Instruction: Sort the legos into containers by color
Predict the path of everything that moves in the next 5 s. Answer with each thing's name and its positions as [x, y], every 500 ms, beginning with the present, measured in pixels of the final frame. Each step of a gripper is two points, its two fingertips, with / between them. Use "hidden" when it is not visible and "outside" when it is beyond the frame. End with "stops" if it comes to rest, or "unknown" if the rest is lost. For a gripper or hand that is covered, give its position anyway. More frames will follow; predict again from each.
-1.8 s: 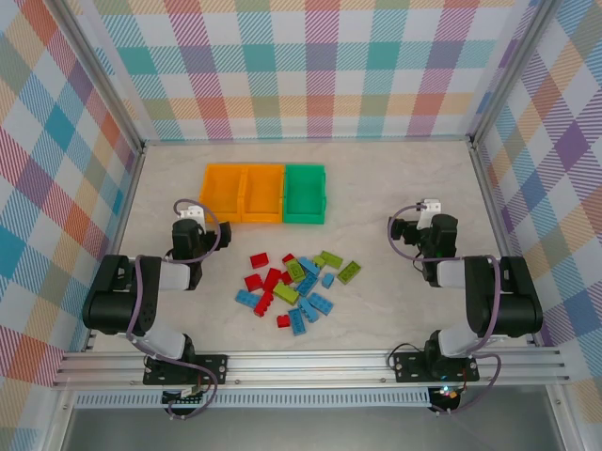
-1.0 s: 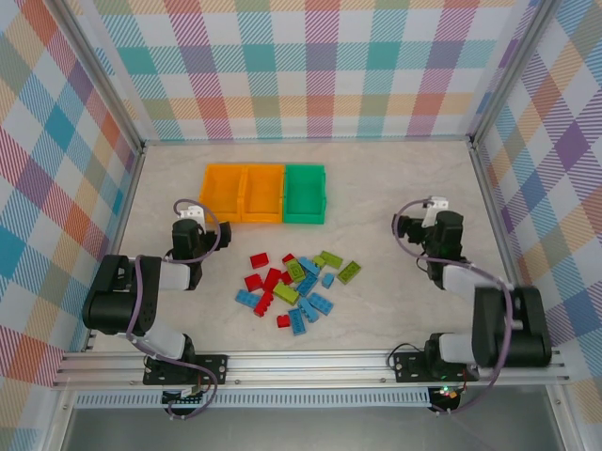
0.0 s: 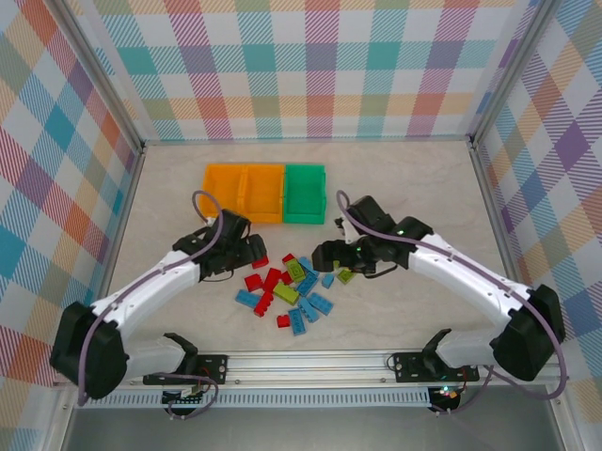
red lego brick: [259, 260] hidden hidden hidden [254, 241] [254, 242] hidden [255, 243] hidden hidden [221, 198]
robot's left gripper: [230, 259]/[258, 249] [245, 264]/[267, 258] [251, 260]/[263, 257] [251, 251]/[259, 249] [231, 211]/[235, 209] [222, 216]/[233, 209] [239, 247]/[259, 240] [250, 241]/[260, 239] [228, 209]/[237, 206] [212, 177]/[222, 173] [209, 173]/[223, 167]
robot's right gripper: [316, 266]/[344, 267] [295, 274]/[324, 273] [296, 273]/[325, 271] [297, 270]/[326, 269] [298, 267]/[328, 267] [302, 266]/[332, 266] [299, 269]/[329, 269] [300, 268]/[330, 268] [297, 266]/[326, 265] [303, 262]/[332, 261] [315, 259]/[346, 259]

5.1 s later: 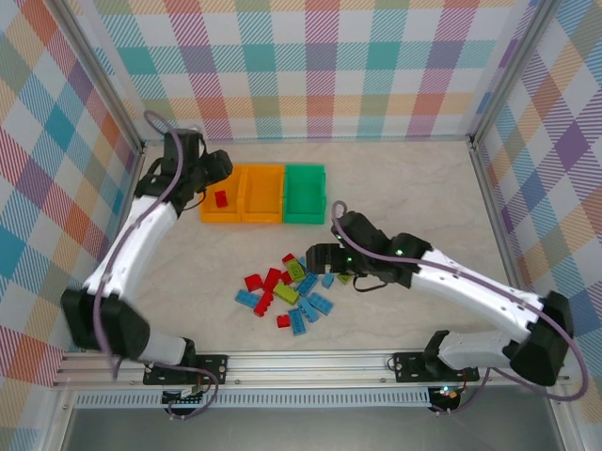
small green lego brick: [296, 272] hidden hidden hidden hidden [298, 200] stops
robot's left gripper: [209, 168]/[225, 162] [214, 227]/[237, 246] [224, 244]/[244, 268] [228, 245]/[247, 271] [235, 247]/[252, 272] [219, 241]/[249, 256] [220, 261]/[241, 254] [229, 317]/[244, 299] [241, 312]/[255, 296] [242, 307]/[249, 301] [255, 217]/[263, 213]
robot's right gripper: [311, 260]/[343, 259] [287, 272]/[307, 268] [285, 272]/[297, 269] [288, 271]/[298, 269] [295, 213]/[305, 211] [292, 181]/[306, 179] [303, 192]/[320, 188] [293, 277]/[310, 264] [291, 279]/[309, 267] [293, 279]/[312, 268] [297, 264]/[317, 254]

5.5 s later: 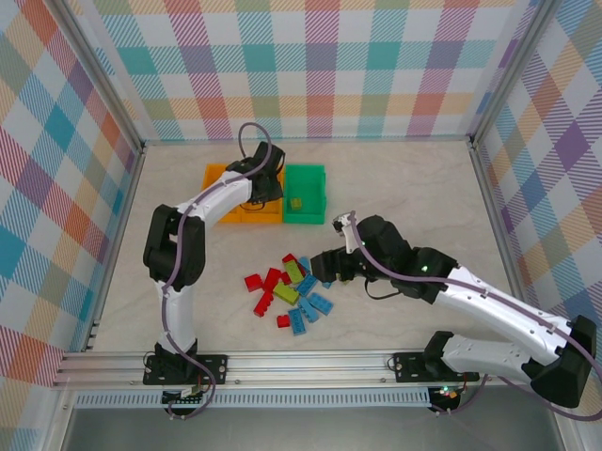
wide green lego brick: [349, 272] [349, 272] [349, 272] [349, 272] [349, 271] [334, 242] [320, 213] [314, 202] stops
robot's left gripper: [260, 195]/[269, 193] [251, 182]/[269, 177] [256, 207]/[274, 218] [265, 259]/[274, 297] [269, 261]/[275, 301] [252, 248]/[267, 284] [251, 246]/[268, 281] [213, 228]/[249, 236] [232, 294]/[255, 276] [241, 294]/[260, 281] [240, 289]/[251, 281]
robot's right gripper: [312, 262]/[333, 254] [318, 258]/[340, 252] [338, 260]/[364, 267] [339, 272]/[355, 279] [346, 269]/[355, 272] [299, 201]/[308, 201] [296, 192]/[311, 191] [308, 206]/[328, 203] [305, 257]/[329, 250] [304, 260]/[330, 254] [299, 260]/[324, 255]

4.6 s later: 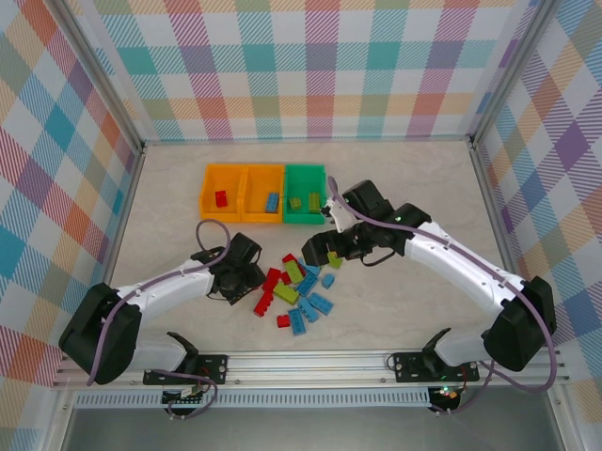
long green lego brick: [293, 272] [293, 272] [293, 272] [293, 272] [293, 272] [293, 272] hidden hidden hidden hidden [304, 204]
robot's left gripper: [242, 293]/[258, 281] [237, 281]/[248, 274] [212, 197]/[220, 188] [221, 194]/[234, 181] [217, 185]/[235, 171] [228, 241]/[252, 268] [231, 264]/[249, 298] [235, 267]/[250, 304] [233, 259]/[253, 292] [230, 254]/[254, 279] [246, 263]/[270, 256]
robot's right gripper: [305, 259]/[330, 254] [299, 259]/[323, 254] [304, 253]/[330, 249] [314, 253]/[340, 249] [314, 252]/[342, 250] [284, 276]/[311, 268] [291, 278]/[305, 273] [293, 259]/[301, 257] [292, 198]/[303, 196] [294, 204]/[307, 200] [321, 233]/[343, 226]

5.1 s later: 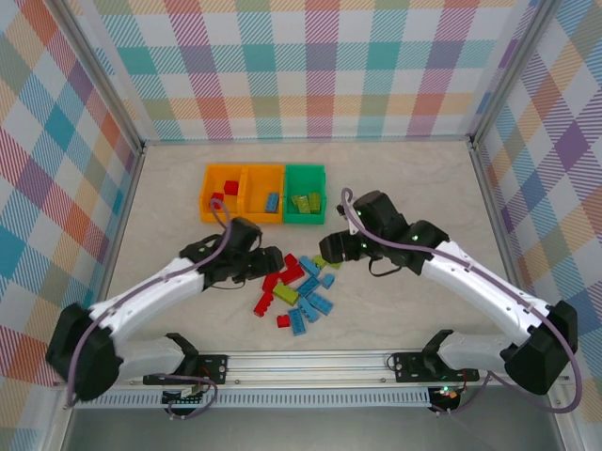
small red lego brick: [290, 261] [290, 261] [290, 261] [284, 255] [270, 224] hidden [235, 197] stops
robot's left gripper: [255, 269]/[278, 262] [274, 255]/[296, 250] [279, 260]/[296, 256] [282, 258]/[291, 256] [246, 199]/[255, 195] [209, 182]/[219, 176] [209, 177]/[222, 168] [243, 231]/[261, 248] [254, 255]/[268, 279] stops
robot's right gripper: [323, 248]/[345, 241] [327, 258]/[349, 251] [331, 258]/[355, 251] [332, 260]/[355, 254] [332, 258]/[356, 252] [337, 258]/[362, 254] [334, 258]/[357, 256] [307, 267]/[322, 264] [300, 267]/[314, 262] [304, 265]/[313, 261] [311, 276]/[320, 271]

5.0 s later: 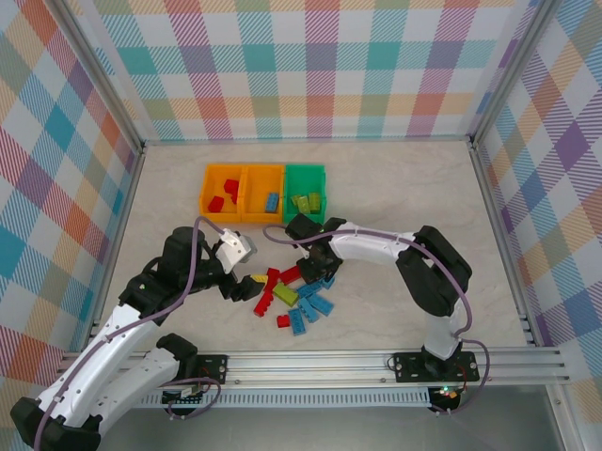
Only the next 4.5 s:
long red lego brick: [293, 274] [293, 274] [293, 274] [293, 274] [293, 274] [292, 275] [291, 275] [278, 259] [256, 233] [234, 207]
robot's left gripper: [251, 252]/[266, 277] [248, 253]/[265, 285] [214, 234]/[245, 257] [207, 232]/[240, 252] [213, 235]/[246, 254] [278, 252]/[299, 263] [291, 264]/[305, 277] [295, 268]/[302, 273] [249, 187]/[258, 188] [218, 177]/[232, 174]
robot's right gripper: [310, 276]/[320, 271] [301, 254]/[307, 250] [270, 192]/[275, 190] [258, 183]/[268, 178] [294, 216]/[310, 207] [338, 262]/[364, 249] [337, 266]/[364, 253] [337, 267]/[365, 256] [333, 269]/[359, 257] [341, 268]/[367, 257]

